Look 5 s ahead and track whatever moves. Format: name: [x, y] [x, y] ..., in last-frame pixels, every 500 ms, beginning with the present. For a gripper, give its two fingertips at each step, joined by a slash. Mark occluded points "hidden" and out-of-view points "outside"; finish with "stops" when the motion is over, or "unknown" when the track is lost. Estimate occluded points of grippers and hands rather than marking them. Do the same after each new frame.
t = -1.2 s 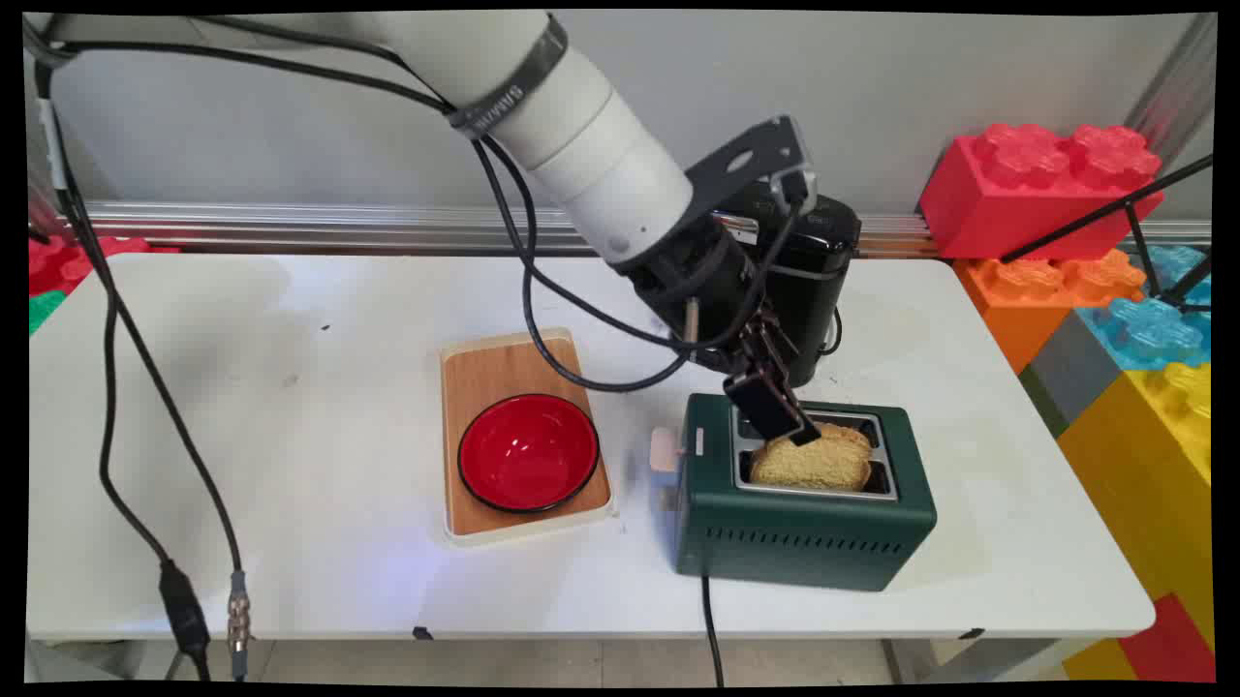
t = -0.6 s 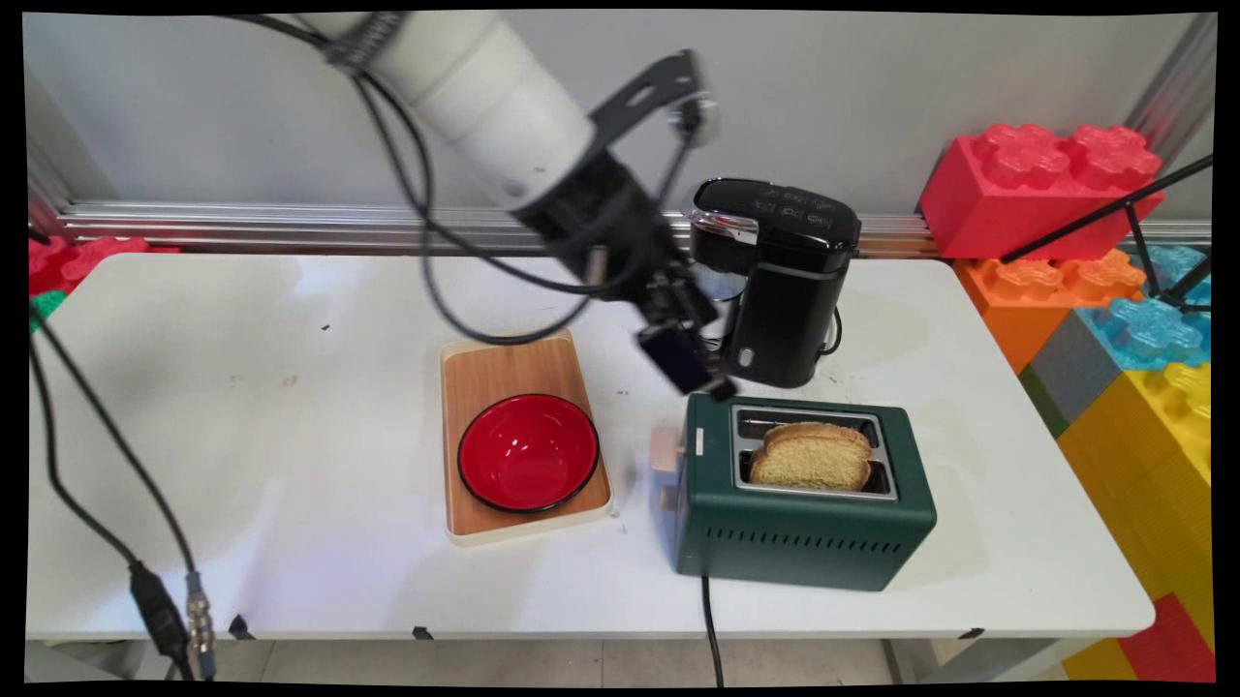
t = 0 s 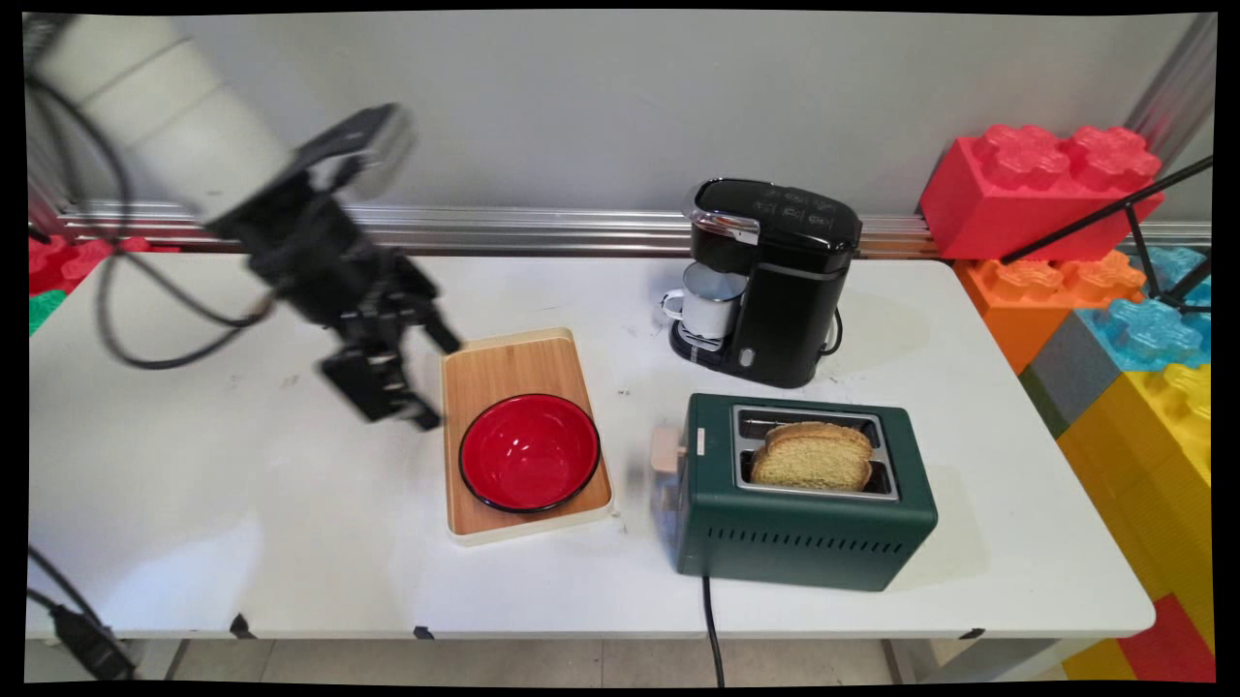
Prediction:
black robot gripper: [432, 422]/[453, 347] [294, 435]/[328, 363] [253, 445]/[289, 374] [333, 442]/[361, 373] [427, 425]/[449, 355] [473, 410]/[488, 367] [512, 397]/[519, 385] [557, 408]/[563, 399] [603, 422]/[608, 412] [639, 429]/[645, 420] [652, 439]/[658, 429]

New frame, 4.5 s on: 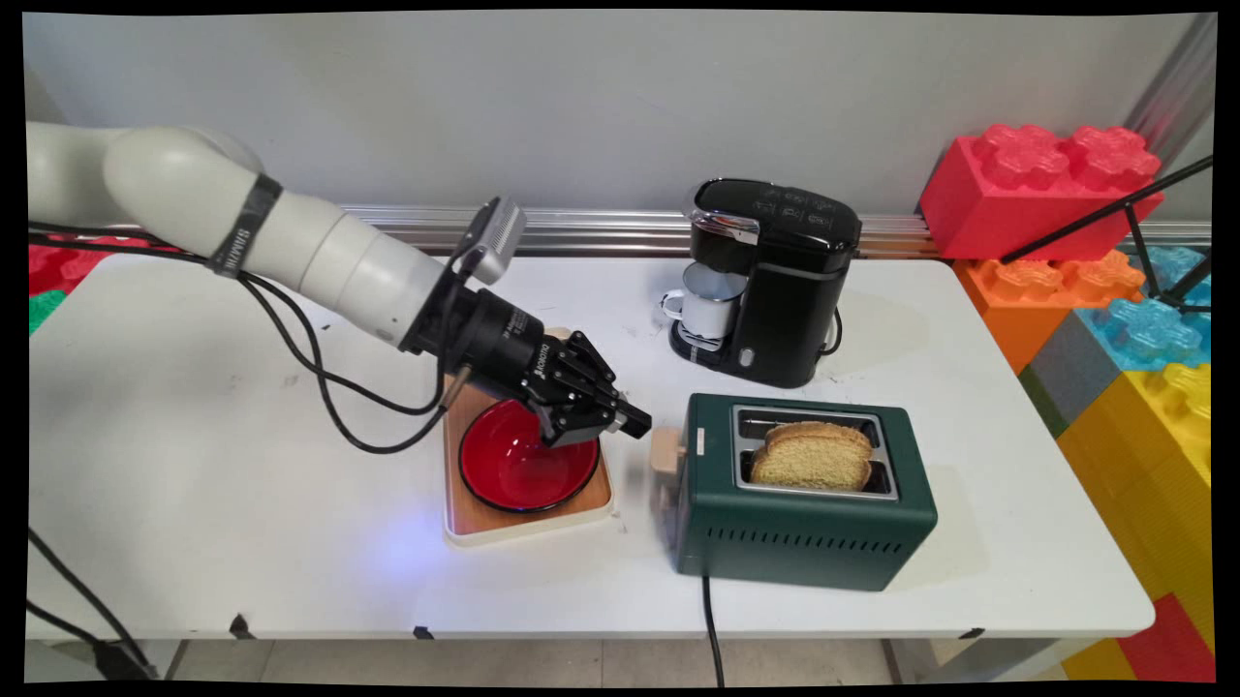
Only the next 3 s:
beige toaster lever: [665, 449] [665, 449] [665, 451] [665, 456] [664, 464] [662, 472] [661, 479]
black robot gripper: [641, 430]/[647, 420] [653, 439]/[658, 430] [661, 445]/[667, 435] [667, 451]/[673, 441] [668, 460]/[673, 450] [665, 466]/[671, 457] [660, 471]/[666, 461]

